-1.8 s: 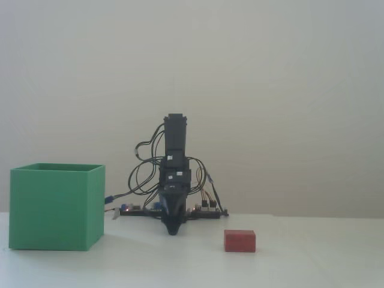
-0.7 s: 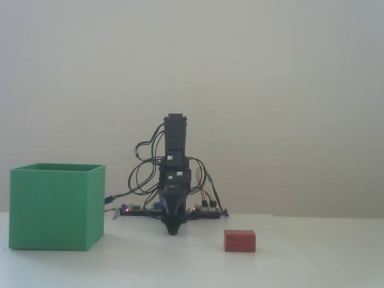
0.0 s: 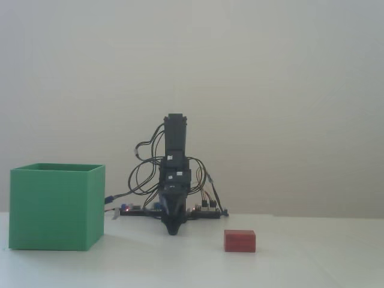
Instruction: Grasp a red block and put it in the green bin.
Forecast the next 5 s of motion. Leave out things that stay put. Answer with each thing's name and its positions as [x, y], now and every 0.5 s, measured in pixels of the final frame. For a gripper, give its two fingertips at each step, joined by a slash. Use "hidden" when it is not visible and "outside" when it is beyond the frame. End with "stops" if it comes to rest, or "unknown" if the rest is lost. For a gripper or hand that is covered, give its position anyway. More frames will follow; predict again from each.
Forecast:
black robot gripper: [173, 216]/[173, 233] [173, 216]/[173, 233] [173, 208]/[172, 226] [187, 197]/[181, 206] [198, 192]/[189, 191] [202, 198]/[195, 192] [226, 192]/[217, 190] [249, 199]/[239, 196] [252, 207]/[244, 203] [250, 215]/[246, 210] [237, 224]/[234, 219]

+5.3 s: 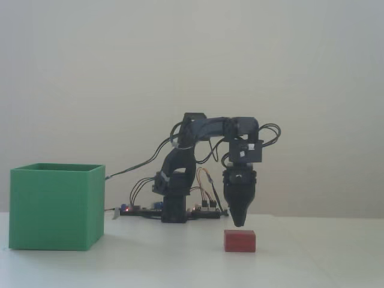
red block: [240, 241] [240, 241] [240, 241] [240, 241] [240, 232] [229, 171] [170, 97] [111, 119] [71, 122] [45, 148] hidden
black robot gripper: [239, 225]/[236, 220] [254, 224]/[250, 220] [248, 235]/[244, 232] [247, 247]/[243, 241] [245, 240]/[241, 233] [235, 172]/[230, 175] [172, 89]/[171, 112] [111, 112]/[117, 131] [67, 115]/[77, 135] [38, 142]/[52, 160] [42, 137]/[54, 159]

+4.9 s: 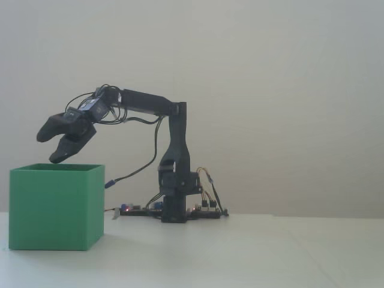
black robot gripper: [40, 139]/[53, 161] [52, 130]/[61, 153] [122, 77]/[126, 109] [163, 62]/[170, 92] [171, 118]/[179, 141] [167, 163]/[176, 177] [166, 195]/[173, 208] [166, 210]/[169, 225] [166, 212]/[169, 229] [167, 214]/[168, 232] [167, 215]/[168, 233]

